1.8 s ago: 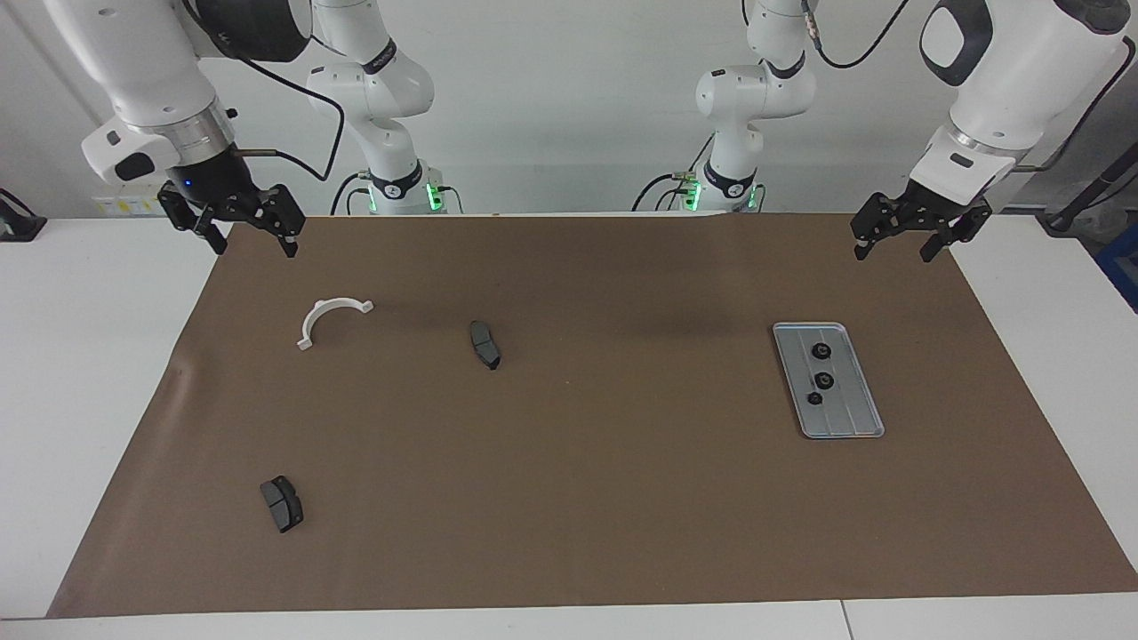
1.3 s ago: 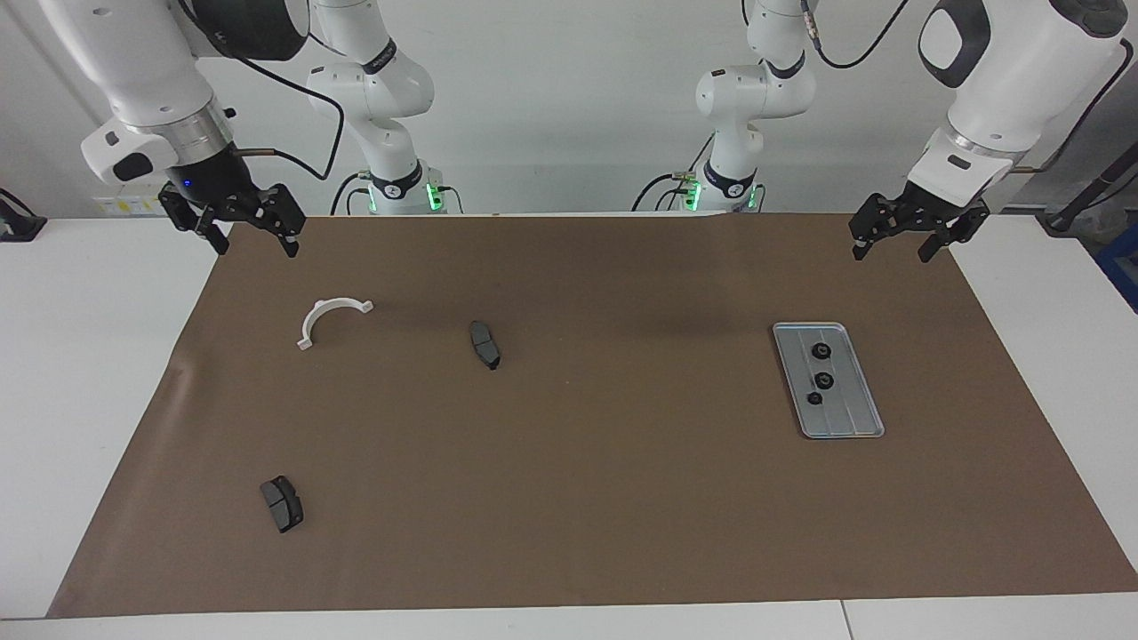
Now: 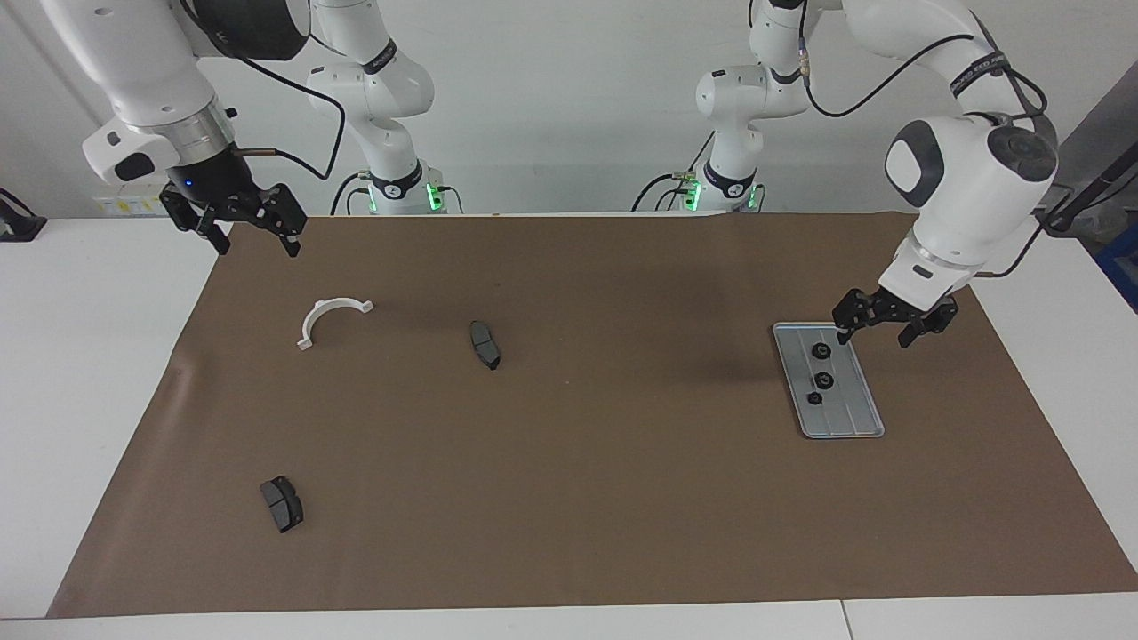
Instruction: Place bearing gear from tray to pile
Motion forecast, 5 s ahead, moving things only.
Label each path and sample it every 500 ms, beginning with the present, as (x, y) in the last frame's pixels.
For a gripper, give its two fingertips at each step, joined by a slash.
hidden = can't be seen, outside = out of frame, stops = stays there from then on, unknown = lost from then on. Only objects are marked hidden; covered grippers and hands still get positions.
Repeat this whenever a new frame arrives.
small black bearing gear: (814, 398) (814, 398) (814, 398) (814, 398) (814, 398) (814, 399) (791, 400) (720, 391) (632, 374) (597, 369) (583, 377)
robot's left gripper: (846, 340)/(902, 343) (818, 396)/(871, 399) (811, 408)/(860, 410) (809, 406)/(844, 408) (809, 405)/(836, 407) (815, 406)/(827, 406) (818, 406)/(830, 407) (713, 397)/(725, 395) (631, 376)/(643, 373) (591, 367)/(622, 362) (685, 394)/(733, 387)

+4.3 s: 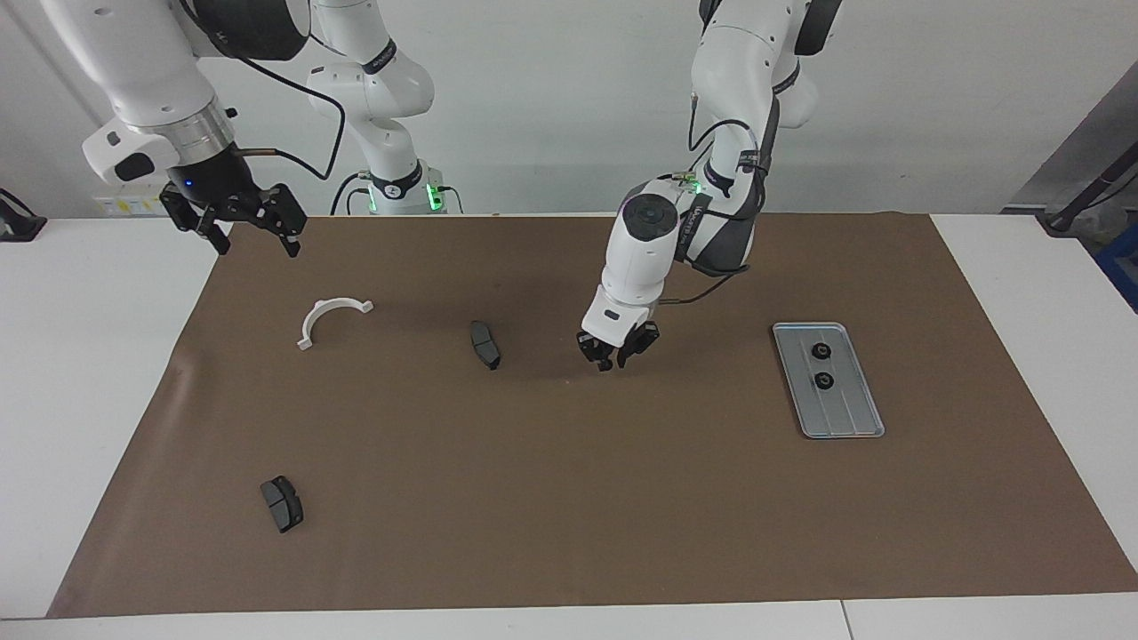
small black bearing gear: (603, 366) (589, 374) (574, 382) (574, 382) (574, 382) (574, 382) (574, 382) (574, 382) (574, 382) (574, 382) (540, 394)
black bearing gear: (823, 380) hidden hidden (823, 380) (823, 380) (823, 380) (819, 382) (810, 387) (729, 382) (697, 377) (670, 371)
robot's left gripper: (602, 368)/(619, 365) (633, 384)/(680, 375) (752, 398)/(802, 397) (797, 384)/(847, 394) (801, 377)/(847, 386) (811, 382)/(843, 387) (818, 383)/(836, 386) (812, 391)/(830, 393) (722, 388)/(740, 386) (694, 383)/(711, 380) (668, 377)/(685, 374)
robot's right gripper: (226, 249)/(291, 252) (226, 249)/(291, 252) (232, 250)/(297, 252) (355, 295)/(418, 292) (510, 352)/(564, 349) (546, 376)/(594, 375) (552, 384)/(587, 383) (555, 385)/(584, 384) (559, 383)/(584, 382) (567, 383)/(579, 382) (542, 393)/(555, 394)

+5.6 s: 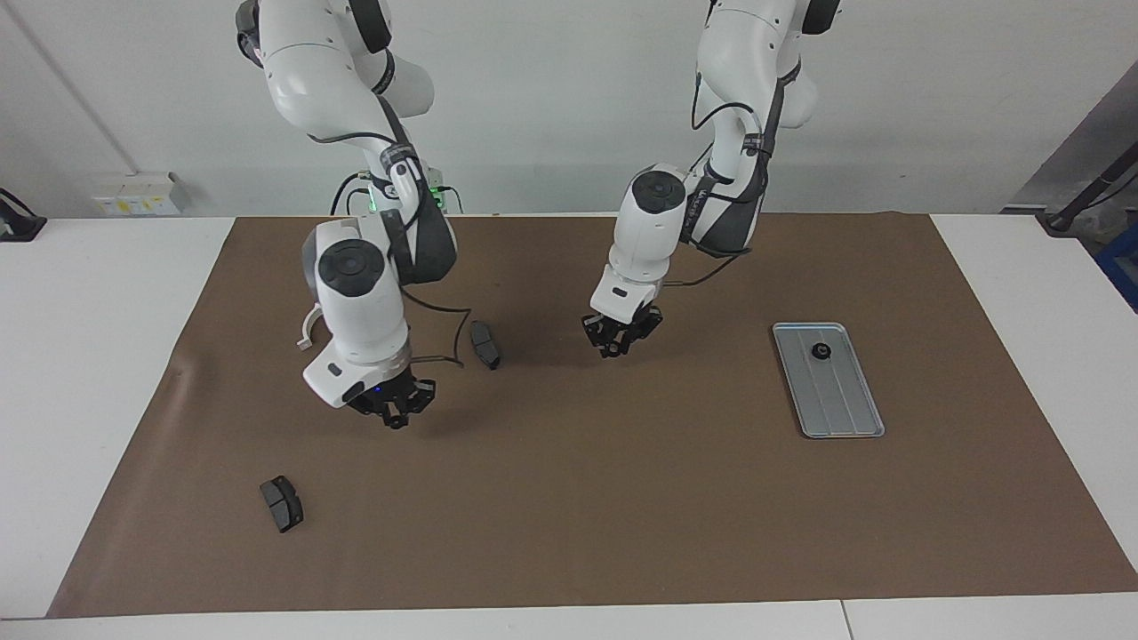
small black bearing gear: (395, 421) (350, 453) (370, 464) stops
black bearing gear: (610, 350) (597, 375) (601, 377) (601, 377) (601, 377) (601, 377) (601, 377) (601, 377) (601, 377) (598, 377) (589, 379)
robot's left gripper: (605, 355)/(622, 352) (588, 359)/(613, 354) (612, 375)/(643, 366) (741, 391)/(773, 383) (784, 366)/(818, 366) (810, 360)/(842, 359) (806, 355)/(838, 353) (808, 349)/(839, 346) (805, 351)/(835, 347) stops
robot's right gripper: (389, 421)/(403, 421) (343, 452)/(357, 451) (362, 462)/(375, 462) (350, 461)/(397, 458) (449, 406)/(503, 402) (567, 365)/(616, 363) (573, 377)/(621, 374) (574, 381)/(620, 378) (580, 382)/(611, 380) (587, 383)/(605, 381) (580, 383)/(598, 383)

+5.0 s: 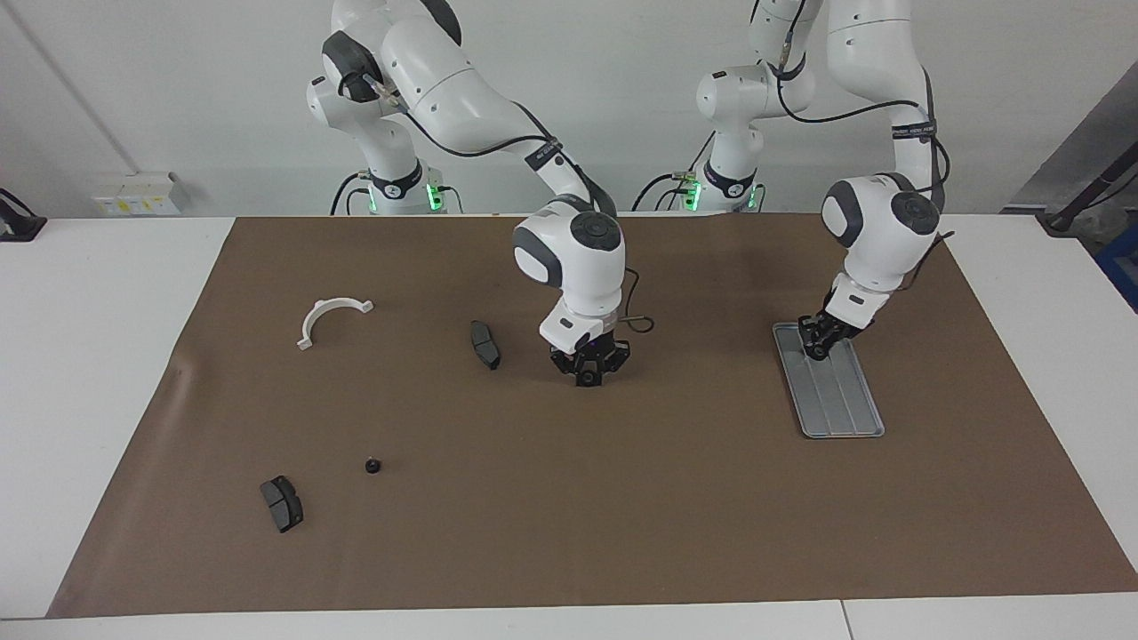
black bearing gear: (589, 379) (498, 384) (365, 406) (327, 424) stops
black bearing gear: (818, 352) (818, 356) (761, 360) (663, 346) (595, 367) (569, 388) stops
robot's left gripper: (809, 351)/(827, 349) (813, 354)/(829, 352) (762, 362)/(778, 357) (649, 345)/(665, 339) (583, 373)/(599, 366) (549, 375)/(574, 366) (580, 393)/(626, 374) (788, 350)/(839, 333) (874, 294)/(924, 278) stops
robot's right gripper: (579, 384)/(597, 383) (486, 389)/(506, 390) (350, 410)/(371, 407) (313, 430)/(333, 427) (308, 433)/(339, 428) (304, 424)/(361, 418) (389, 405)/(445, 403) (492, 385)/(544, 382) (543, 389)/(590, 386) (543, 393)/(583, 391) (548, 394)/(577, 393)

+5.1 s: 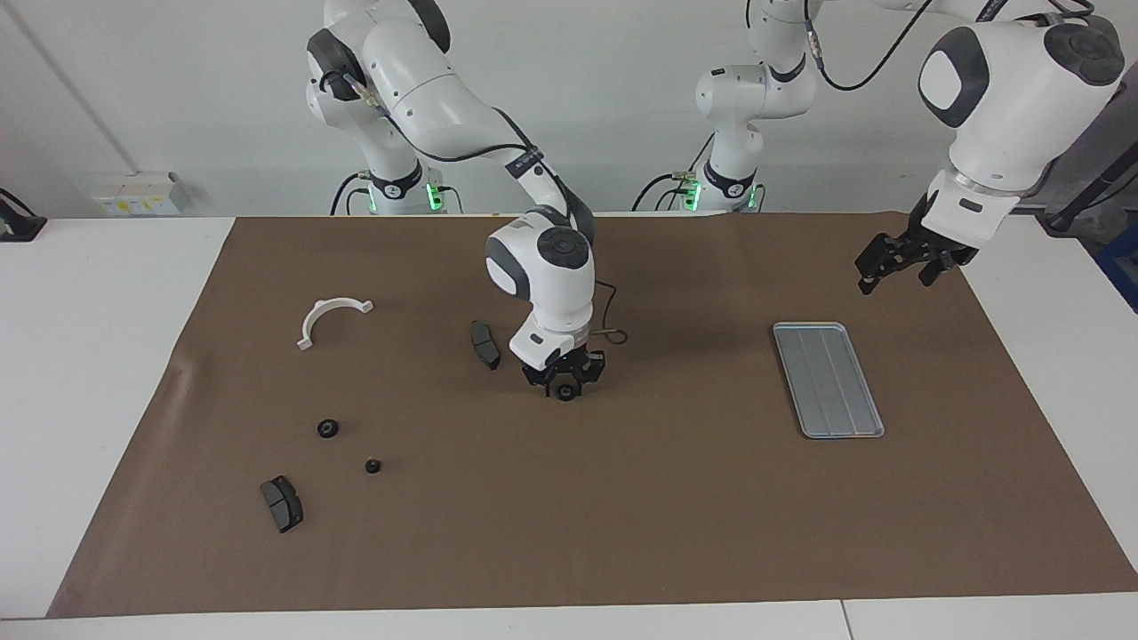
black bearing gear: (565, 391) (565, 391) (562, 393) (493, 402) (377, 393) (358, 391) stops
robot's right gripper: (548, 394)/(577, 393) (550, 393)/(575, 392) (553, 395)/(570, 394) (485, 403)/(504, 404) (367, 394)/(387, 392) (348, 394)/(367, 390) (340, 394)/(380, 387) (308, 382)/(365, 382) (248, 318)/(310, 326) (199, 252)/(261, 265) (201, 250)/(265, 258)

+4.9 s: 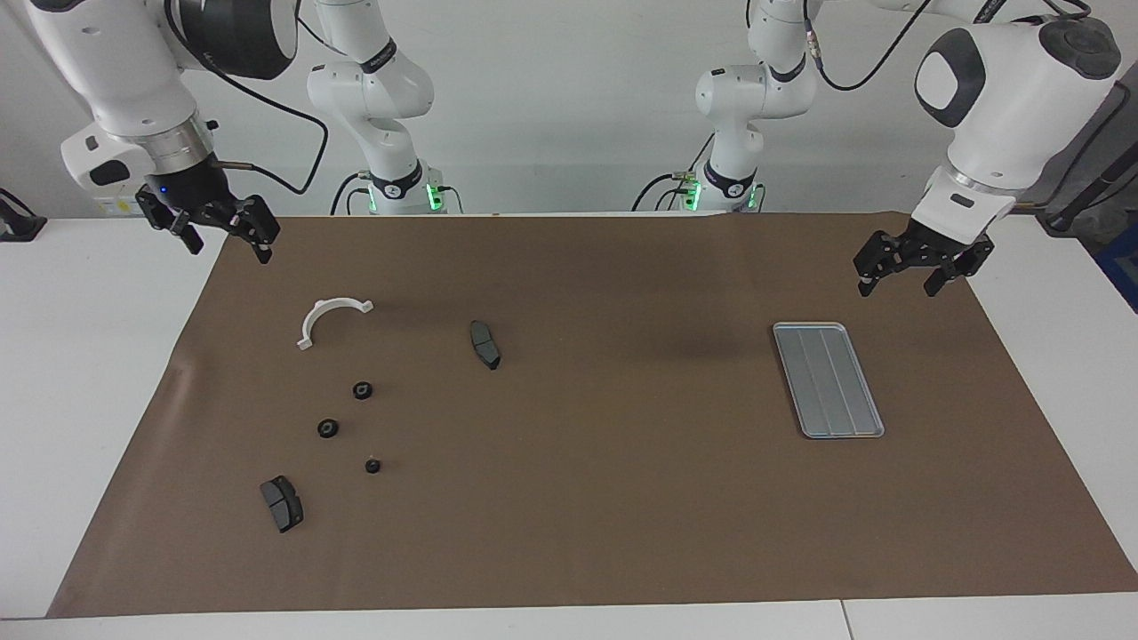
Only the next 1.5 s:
robot's right gripper: (199, 249)/(263, 258) (214, 239)/(277, 246) (223, 237)/(285, 243) (233, 238)/(296, 242)

